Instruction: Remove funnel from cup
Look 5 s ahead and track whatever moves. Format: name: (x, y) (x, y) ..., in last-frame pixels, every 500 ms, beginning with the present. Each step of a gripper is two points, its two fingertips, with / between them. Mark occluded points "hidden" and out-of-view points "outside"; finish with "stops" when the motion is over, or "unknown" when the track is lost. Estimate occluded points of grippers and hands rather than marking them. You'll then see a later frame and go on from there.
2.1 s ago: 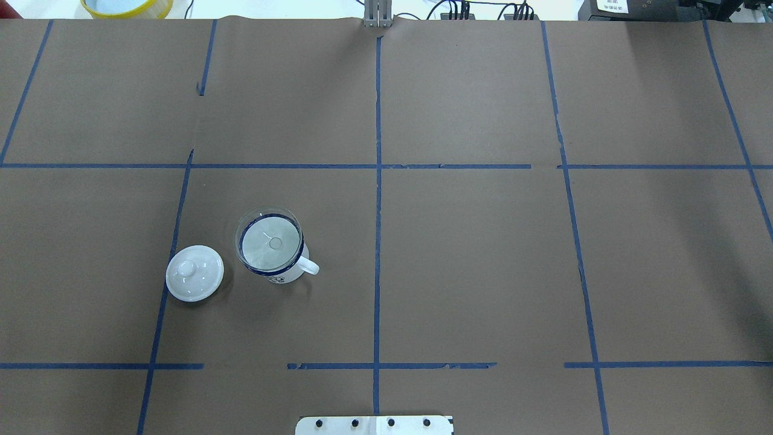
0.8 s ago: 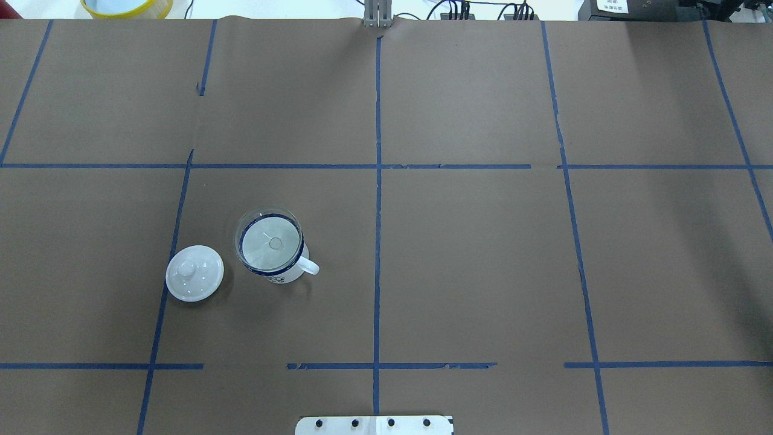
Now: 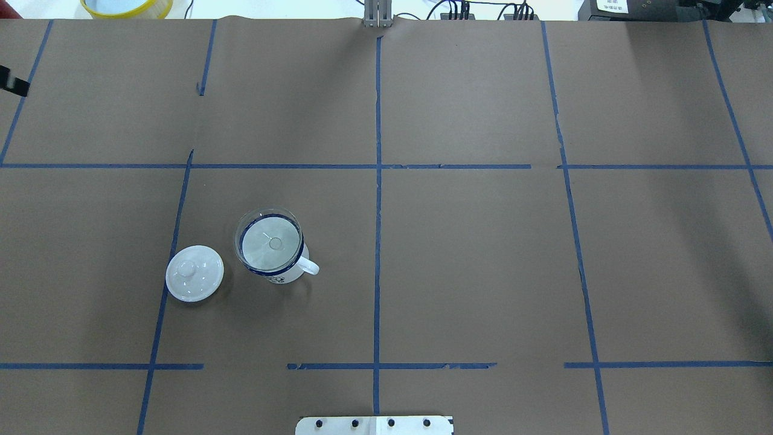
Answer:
clear glass funnel: (269, 242) (269, 242) (269, 242) (269, 242) (269, 242) (264, 243) (241, 211) (249, 140) (262, 86) (261, 83) (262, 90)
robot's left gripper: outside/(30, 92) (155, 162)/(204, 151) (249, 230)/(299, 212) (277, 238)/(325, 221) (291, 241)/(313, 234) (298, 238)/(300, 237) (281, 200)/(284, 199) (279, 105)/(281, 104) (271, 53)/(272, 51) (270, 54)/(271, 52) (266, 69)/(268, 62)

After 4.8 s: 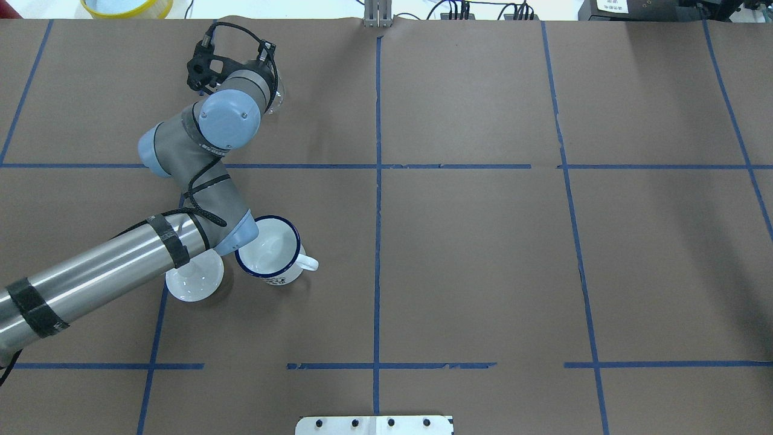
robot's left gripper: (267, 64)/(268, 60) (261, 72)/(273, 49) (243, 82)/(273, 51) (155, 99)/(202, 92) (110, 157)/(159, 165) (136, 223)/(183, 230) (158, 255)/(201, 260) (168, 261)/(203, 266) (171, 262)/(205, 266) stops

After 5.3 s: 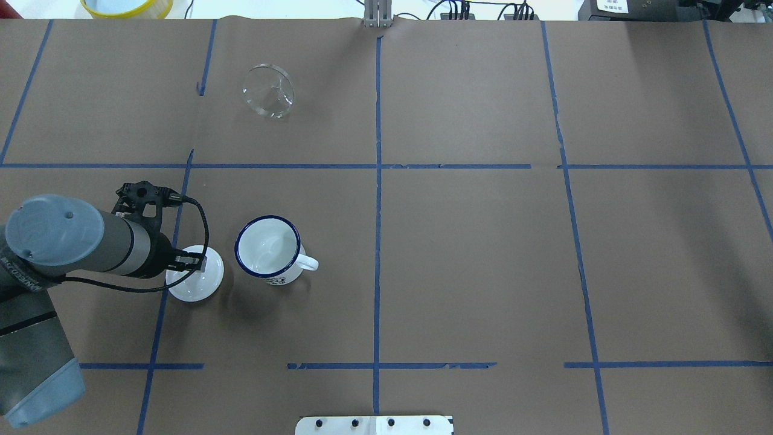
white lid with knob: (194, 273) (194, 273) (196, 262) (197, 250) (227, 244) (258, 237) (264, 237) (265, 241) (267, 246) stops
robot's left gripper: (176, 263)/(202, 266) (181, 264)/(199, 266) (174, 255)/(192, 257) (177, 238)/(198, 240) (236, 224)/(257, 225) (251, 221)/(271, 222) (250, 222)/(270, 223) (251, 226)/(271, 227) (254, 232)/(274, 233) stops

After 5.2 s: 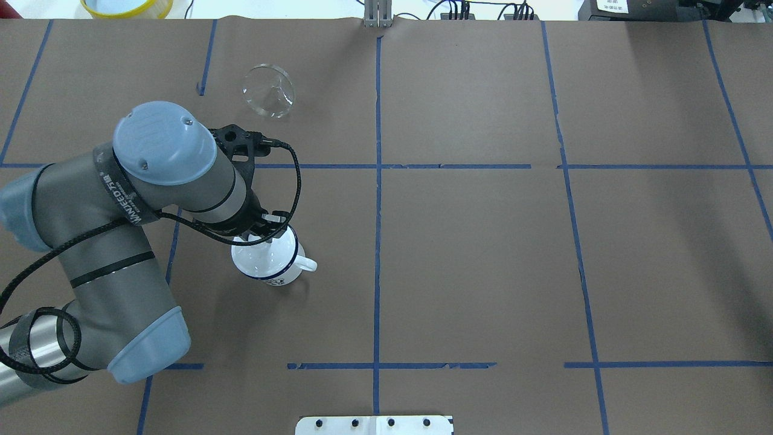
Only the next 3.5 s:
robot's left gripper: (250, 236)/(270, 238) (236, 234)/(281, 238) (208, 197)/(261, 206) (58, 118)/(110, 134) outside outside outside outside

